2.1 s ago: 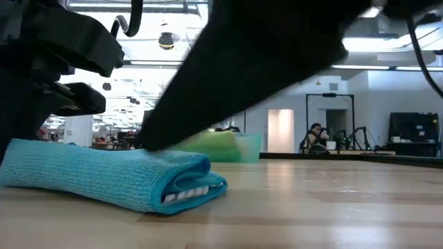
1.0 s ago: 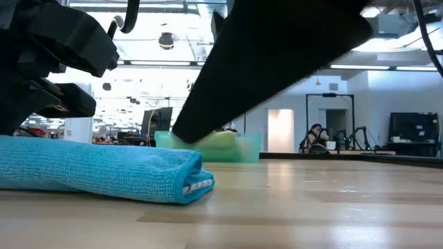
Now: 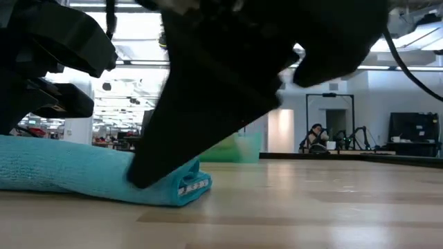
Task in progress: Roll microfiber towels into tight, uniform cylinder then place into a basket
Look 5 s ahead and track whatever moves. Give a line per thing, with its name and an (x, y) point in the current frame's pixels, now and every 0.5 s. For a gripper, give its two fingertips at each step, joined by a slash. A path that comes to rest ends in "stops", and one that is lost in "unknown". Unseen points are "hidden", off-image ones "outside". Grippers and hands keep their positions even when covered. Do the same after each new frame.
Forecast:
blue microfiber towel: (96, 171) (66, 176) (37, 182) (37, 195) (35, 195) (66, 175) (69, 176) stops
robot's right gripper: (131, 179)/(150, 162) (129, 202)/(147, 186) outside outside outside (78, 183)/(85, 188) (101, 210)/(108, 213) (106, 212)/(115, 216) stops

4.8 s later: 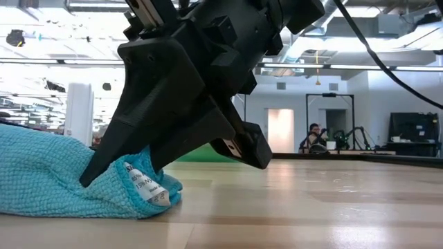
blue microfiber towel: (71, 174) (73, 175) (74, 176) (71, 180) (62, 179) (68, 177) (73, 174) (78, 156) (78, 156) (77, 163) (75, 173)
robot's right gripper: (106, 212)/(114, 216) (105, 212)/(112, 215) (99, 211)/(111, 217) (67, 192)/(84, 201) (47, 176)/(64, 186) (42, 172)/(66, 186) (26, 116)/(89, 181) (146, 31)/(167, 77) (117, 53)/(146, 92) (88, 110)/(143, 150) (82, 190)/(151, 220)

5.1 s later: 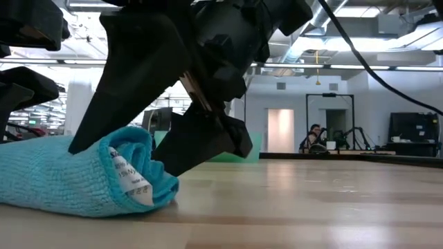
blue microfiber towel: (75, 173) (72, 182) (71, 179) (69, 176) (69, 174) (69, 174) (69, 175) (69, 174) (72, 172) (105, 137) (159, 129)
robot's left gripper: outside outside outside outside (33, 39)/(4, 9) (27, 86)/outside outside outside outside (50, 109)/(47, 107) (121, 121)/(120, 120)
robot's right gripper: (84, 193)/(150, 221) (124, 217)/(128, 219) (126, 218)/(130, 220) (125, 217)/(130, 219) (123, 216)/(129, 218) (123, 215)/(128, 216) (123, 215)/(128, 216) (123, 216)/(128, 217) (128, 201)/(132, 202) (183, 142)/(184, 142) (210, 123)/(210, 122)

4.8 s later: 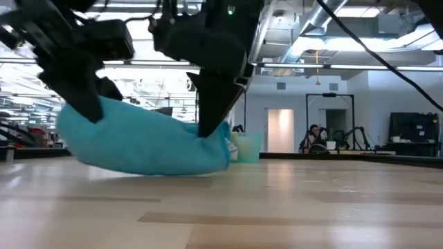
blue microfiber towel: (145, 139) (181, 113) (201, 102) (207, 117) (209, 131) (209, 136) (210, 142) stops
robot's left gripper: (100, 123)/(99, 122) (160, 99)/(159, 98) (180, 86)/(180, 86) (187, 107)/(188, 108) (184, 124)/(184, 124) (188, 131)/(188, 131) (184, 141)/(185, 141) (183, 142)/(184, 142) stops
robot's right gripper: (203, 136)/(204, 136) (213, 102)/(214, 102) (227, 91)/(227, 90) (230, 114)/(230, 113) (231, 131)/(231, 130) (238, 130)/(238, 131) (233, 135)/(233, 135) (232, 140)/(233, 140) (236, 137)/(240, 137) (238, 129)/(241, 130) (217, 133)/(219, 133)

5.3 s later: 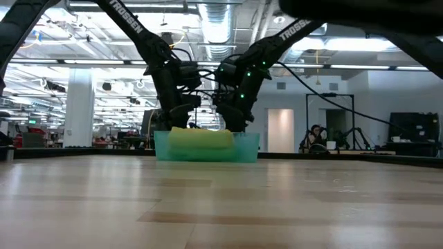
robot's left gripper: (180, 141)/(184, 141) (170, 122)/(173, 122) (166, 96)/(169, 95) (182, 111)/(185, 111) (182, 130)/(184, 131) (180, 128)/(183, 129) (173, 96)/(174, 94) (144, 71)/(140, 65) (113, 53)/(110, 51) (94, 42)/(94, 42) (88, 30)/(88, 30)
robot's right gripper: (224, 141)/(226, 140) (225, 141)/(225, 141) (219, 126)/(220, 126) (218, 133)/(219, 133) (218, 134)/(220, 134) (226, 115)/(230, 116) (245, 118)/(247, 120) (258, 85)/(258, 88) (281, 70)/(279, 76) (289, 55)/(287, 61) (289, 61)/(289, 66)

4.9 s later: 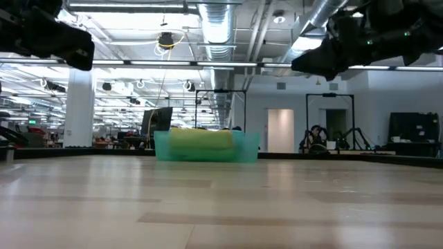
robot's left gripper: (88, 35)/(88, 35) (95, 25)/(95, 25) (97, 42)/(97, 42) (101, 41)/(101, 41) (97, 75)/(97, 75) (100, 68)/(100, 68) (97, 27)/(97, 27) outside (84, 4)/(84, 4) (94, 38)/(94, 38) (96, 41)/(96, 41)
robot's right gripper: (288, 59)/(288, 64) (299, 70)/(299, 76) (307, 75)/(306, 81) (307, 87)/(307, 92) stops

